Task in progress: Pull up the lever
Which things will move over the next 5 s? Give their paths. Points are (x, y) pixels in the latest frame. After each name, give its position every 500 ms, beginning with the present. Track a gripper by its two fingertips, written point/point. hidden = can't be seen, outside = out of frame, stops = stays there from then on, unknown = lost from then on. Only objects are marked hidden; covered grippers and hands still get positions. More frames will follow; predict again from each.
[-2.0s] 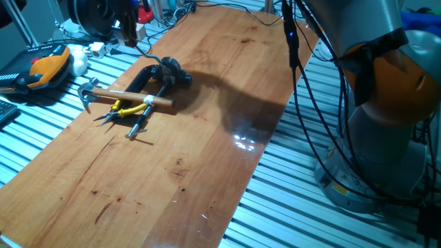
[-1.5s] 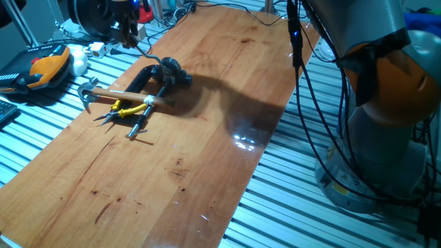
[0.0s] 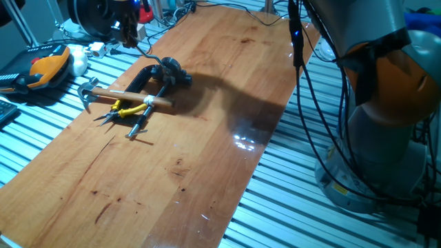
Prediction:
gripper: (126, 46)/(133, 37) (126, 46)/(133, 37) (125, 46)/(133, 37) (126, 46)/(133, 38) (126, 46)/(133, 38) (126, 46)/(133, 38) (127, 45)/(132, 39) (128, 45)/(132, 39) (128, 44)/(132, 38) (130, 42)/(134, 36) (136, 39)/(140, 33)

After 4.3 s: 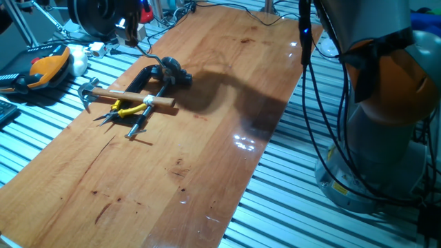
gripper: (129, 44)/(133, 38) (133, 40)/(137, 34) (141, 40)/(143, 36) (146, 31)/(146, 31) (142, 19)/(142, 19) (135, 15)/(135, 15) (127, 18)/(127, 18) (124, 21)/(124, 21) (123, 23)/(123, 23) stops

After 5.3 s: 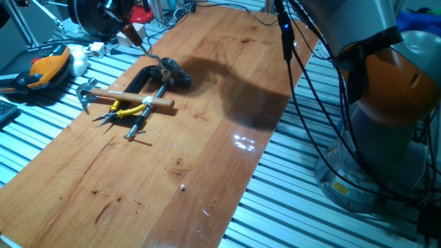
metal lever with wooden handle: (140, 44) (140, 44) (140, 44) (142, 45) (143, 45) (145, 45) (147, 46) (150, 46) (154, 47) (158, 47) (161, 48)
gripper: (122, 27)/(122, 27) (123, 26)/(123, 26) (123, 26)/(123, 26) (125, 25)/(125, 25) (126, 26)/(126, 26) (128, 29)/(128, 29) (130, 31)/(130, 31) (133, 29)/(133, 29) (137, 32)/(137, 32) (144, 32)/(144, 32) (147, 30)/(147, 30)

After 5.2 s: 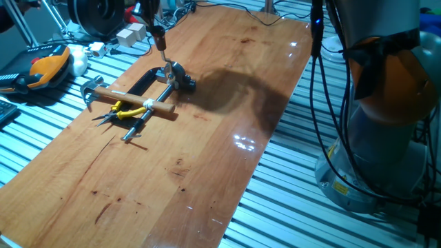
metal lever with wooden handle: (162, 48) (164, 49) (165, 49) (165, 49) (166, 49) (167, 50) (169, 51) (174, 52) (180, 54) (183, 55) (185, 56)
gripper: (150, 32)/(150, 32) (156, 35)/(156, 35) (157, 36)/(157, 36) (157, 36)/(157, 36) (157, 36)/(157, 36) (157, 35)/(157, 35) (159, 37)/(159, 37) (166, 43)/(166, 43) (174, 46)/(174, 46) (177, 48)/(177, 48) (180, 50)/(180, 50)

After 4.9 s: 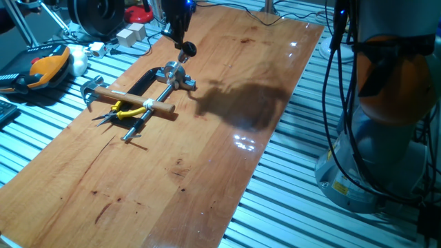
gripper: (179, 49)/(179, 49) (182, 52)/(182, 52) (184, 54)/(184, 54) (180, 48)/(180, 48) (182, 45)/(182, 45) (181, 35)/(181, 35) (180, 31)/(180, 31) stops

